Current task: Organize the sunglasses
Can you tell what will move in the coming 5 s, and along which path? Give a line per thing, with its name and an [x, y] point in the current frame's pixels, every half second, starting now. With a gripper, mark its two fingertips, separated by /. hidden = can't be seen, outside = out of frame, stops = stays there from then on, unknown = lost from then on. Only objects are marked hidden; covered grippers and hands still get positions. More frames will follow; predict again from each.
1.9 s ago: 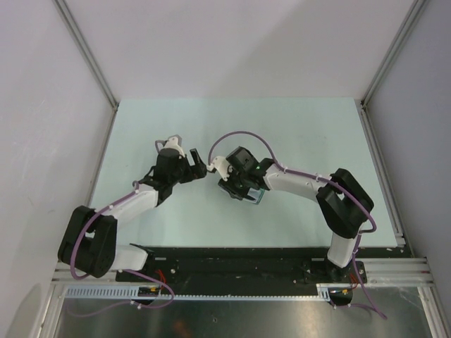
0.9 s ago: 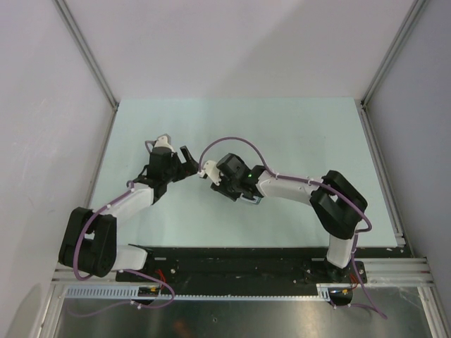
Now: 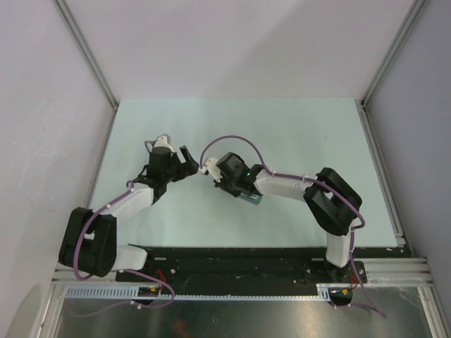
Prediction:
robot's left gripper: [178, 171]/[197, 164] [178, 172]/[197, 165] [179, 172]/[198, 165] [180, 172]/[198, 165] [181, 173]/[199, 166] [182, 173]/[200, 166] [191, 176]/[209, 171] [206, 173]/[222, 170] [211, 175]/[224, 172] [212, 173]/[225, 170] [216, 174]/[225, 172]
robot's right gripper: [231, 188]/[231, 188] [234, 184]/[234, 184] [232, 187]/[232, 187] [232, 187]/[232, 187] [232, 188]/[235, 184] [232, 186]/[237, 180] [236, 175]/[241, 169] [269, 174]/[279, 173] [255, 188]/[264, 190] [253, 183]/[263, 186] [254, 186]/[261, 187]

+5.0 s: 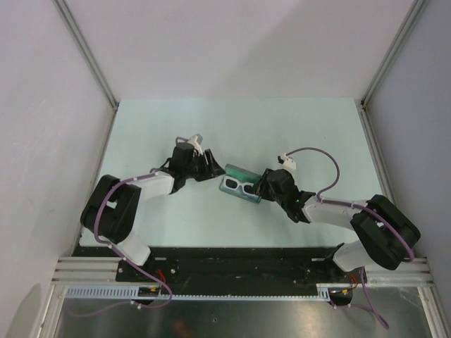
robot's left gripper: [215, 174]/[225, 172] [220, 177]/[229, 175] [220, 178]/[230, 176] [220, 178]/[230, 176] [220, 176]/[230, 174] [208, 164]/[222, 162] [204, 184]/[215, 181] [216, 197]/[222, 194] [224, 195]/[229, 193] stops
robot's right gripper: [254, 186]/[261, 188] [255, 187]/[257, 188] [251, 192]/[255, 193] [252, 195]/[257, 197] [251, 190]/[258, 191] [257, 170]/[268, 170] [247, 165]/[259, 162] [245, 165]/[251, 163] [245, 169]/[249, 167] [239, 173]/[242, 172] [235, 182]/[236, 181]

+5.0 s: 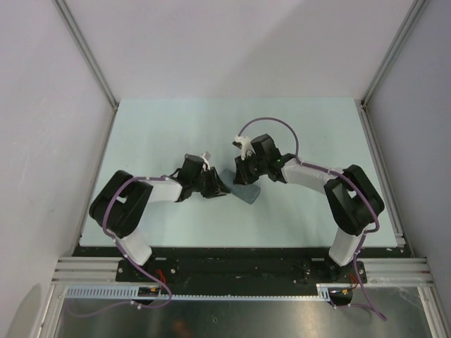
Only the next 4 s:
grey glasses case with green lining: [239, 186] [239, 186] [239, 186] [239, 186] [244, 183] [275, 168] [287, 168] stops
robot's left gripper: [226, 193]/[230, 191] [223, 193]/[227, 191] [192, 171]/[212, 166] [167, 162]/[189, 157] [169, 166]/[191, 161] [171, 169]/[193, 164] [172, 169]/[194, 165] [174, 169]/[195, 166] [171, 165]/[193, 163]
robot's right gripper: [235, 182]/[236, 181] [236, 185]/[238, 185] [234, 180]/[251, 167] [234, 196]/[248, 181] [241, 192]/[253, 183] [271, 174]/[287, 171] [281, 175]/[297, 173] [277, 176]/[299, 174] [296, 150]/[322, 153]

